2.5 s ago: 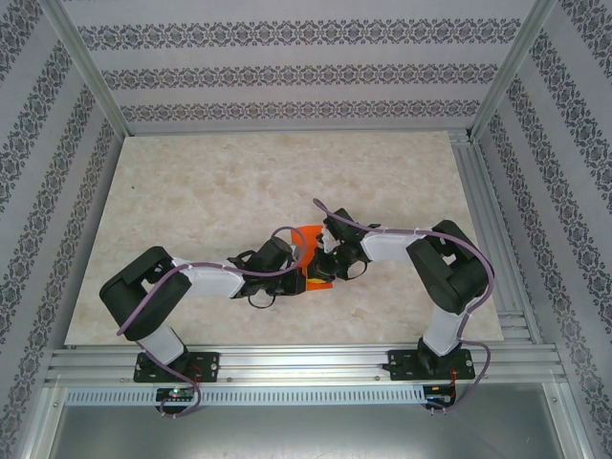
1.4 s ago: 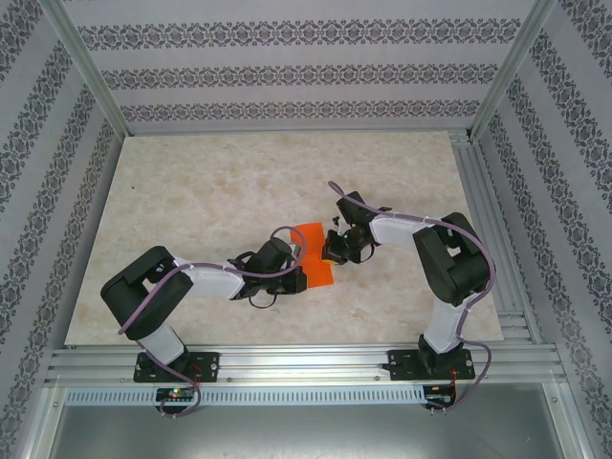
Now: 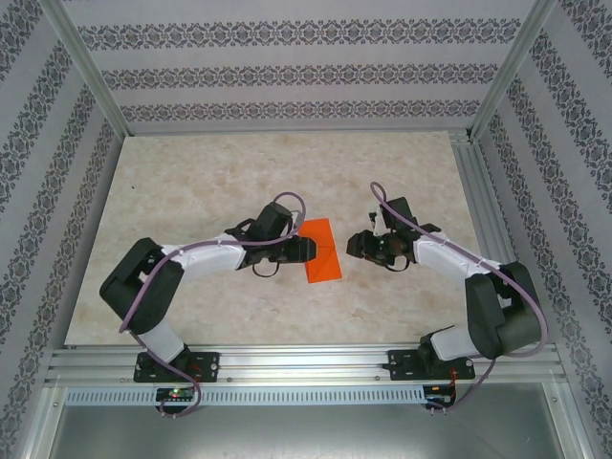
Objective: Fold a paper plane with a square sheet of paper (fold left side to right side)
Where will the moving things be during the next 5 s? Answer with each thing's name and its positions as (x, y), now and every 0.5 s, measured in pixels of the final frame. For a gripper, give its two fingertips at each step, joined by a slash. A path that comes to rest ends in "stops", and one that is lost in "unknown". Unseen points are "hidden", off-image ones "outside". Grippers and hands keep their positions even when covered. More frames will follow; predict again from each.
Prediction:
orange paper sheet: (319, 251) (319, 251) (319, 251) (318, 249) (319, 231) (320, 198) (313, 198) (305, 204) (289, 233) (292, 249) (293, 251)
robot's left gripper: (301, 254)/(314, 253) (312, 257)/(315, 256) (307, 254)/(308, 254) (306, 254)/(308, 254) (281, 240)/(301, 234) (295, 229)/(306, 221) (307, 226)/(310, 224) (306, 231)/(306, 231) (285, 258)/(286, 258) (280, 267)/(285, 271) (301, 265)/(320, 271)
robot's right gripper: (348, 251)/(360, 256) (342, 253)/(354, 259) (325, 252)/(336, 259) (316, 249)/(321, 253) (322, 233)/(322, 233) (320, 203)/(320, 203) (311, 204)/(311, 204) (329, 201)/(335, 206) (380, 221)/(408, 233) (398, 233)/(426, 249) (384, 239)/(407, 254)

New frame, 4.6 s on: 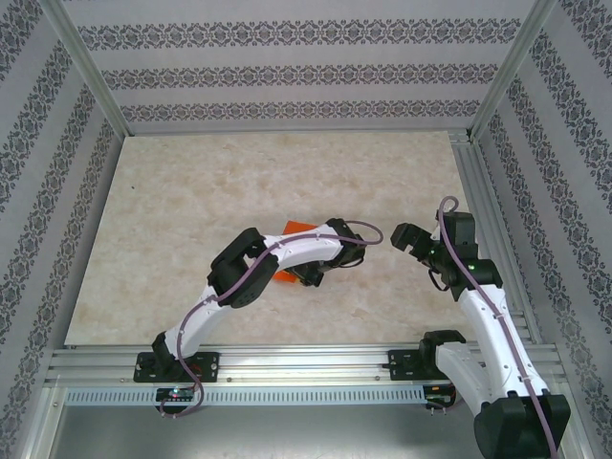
robot's left gripper: (282, 270)/(291, 276) (294, 254)/(314, 258) (258, 249)/(278, 241) (272, 252)/(286, 245) (283, 245)/(286, 244) (284, 253)/(284, 253) (284, 255)/(284, 254) (284, 255)/(284, 254) (275, 250)/(283, 244) (287, 228)/(292, 226) (299, 244)/(302, 242)
robot's right gripper: (397, 234)/(426, 250) (371, 243)/(392, 256) (303, 234)/(323, 243) (294, 226)/(312, 235) (296, 228)/(315, 235) (294, 264)/(316, 254) (280, 302)/(294, 277) (275, 282)/(281, 273) (286, 279)/(286, 279) stops

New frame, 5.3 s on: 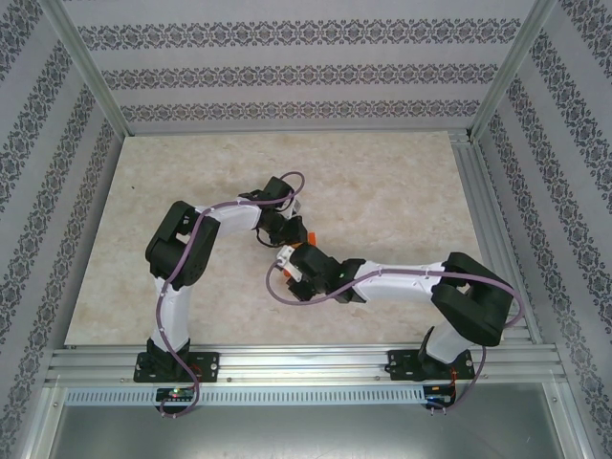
robot's left gripper: (303, 244)/(305, 243) (303, 244)/(305, 244) (305, 245)/(307, 244) (305, 245)/(307, 244) (305, 245)/(307, 244) (306, 244)/(307, 244) (306, 244)/(307, 244) (306, 245)/(308, 244) (303, 235)/(309, 233) (290, 251)/(293, 250) (305, 260)/(306, 259)
robot's right gripper: (291, 281)/(291, 281) (310, 271)/(310, 271) stops

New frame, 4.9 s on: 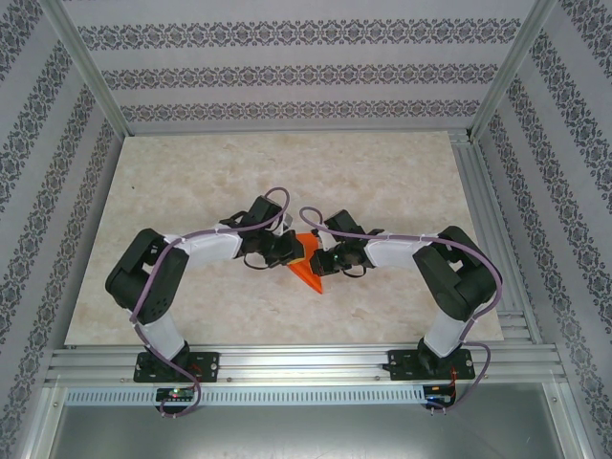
robot's right gripper: (312, 270)/(312, 270) (312, 270)/(312, 270) (312, 270)/(312, 270) (313, 266)/(320, 265) (307, 277)/(313, 277) (305, 284)/(311, 285) (307, 288)/(313, 289) (313, 293)/(317, 294) (323, 296)/(327, 298) (316, 286)/(318, 287) (317, 287)/(318, 288)

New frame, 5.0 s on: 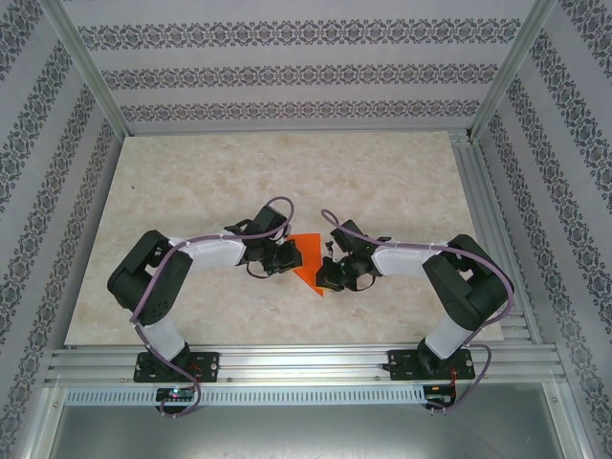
robot's left gripper: (298, 267)/(301, 265) (309, 286)/(310, 285) (311, 283)/(312, 283) (309, 283)/(310, 283) (283, 262)/(283, 261) (297, 271)/(298, 271) (302, 273)/(303, 272) (304, 271)/(305, 271) (304, 271)/(305, 271) (302, 271)/(306, 270) (282, 242)/(294, 237)
robot's right gripper: (317, 288)/(318, 288) (317, 288)/(318, 288) (317, 288)/(318, 288) (317, 288)/(318, 288) (317, 288)/(318, 288) (317, 288)/(318, 288) (317, 287)/(318, 288) (318, 290)/(319, 290) (320, 292)/(321, 292) (333, 294)/(336, 295) (310, 262)/(316, 263)

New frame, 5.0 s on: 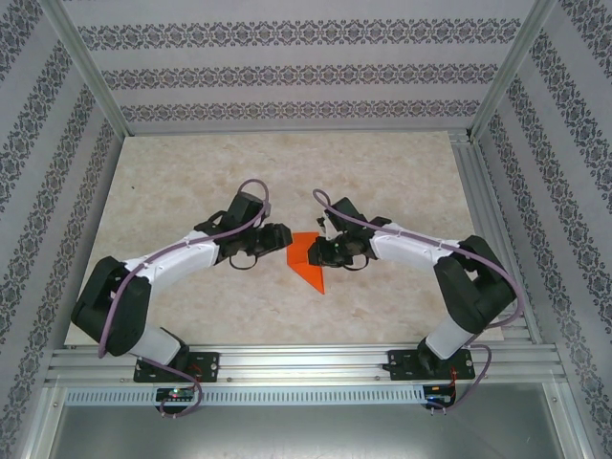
robot's left gripper: (278, 246)/(290, 241) (279, 261)/(292, 255) (286, 267)/(296, 262) (294, 262)/(297, 260) (296, 260)/(297, 259) (295, 260)/(295, 260) (296, 259)/(296, 258) (297, 257)/(298, 256) (297, 257)/(297, 257) (295, 256)/(299, 254) (286, 233)/(299, 225)
robot's right gripper: (310, 262)/(315, 263) (314, 265)/(319, 265) (315, 266)/(321, 266) (316, 266)/(322, 267) (309, 269)/(321, 265) (309, 282)/(320, 275) (312, 281)/(324, 273) (306, 283)/(317, 275) (310, 282)/(317, 277) (312, 282)/(314, 280) (311, 282)/(313, 281)

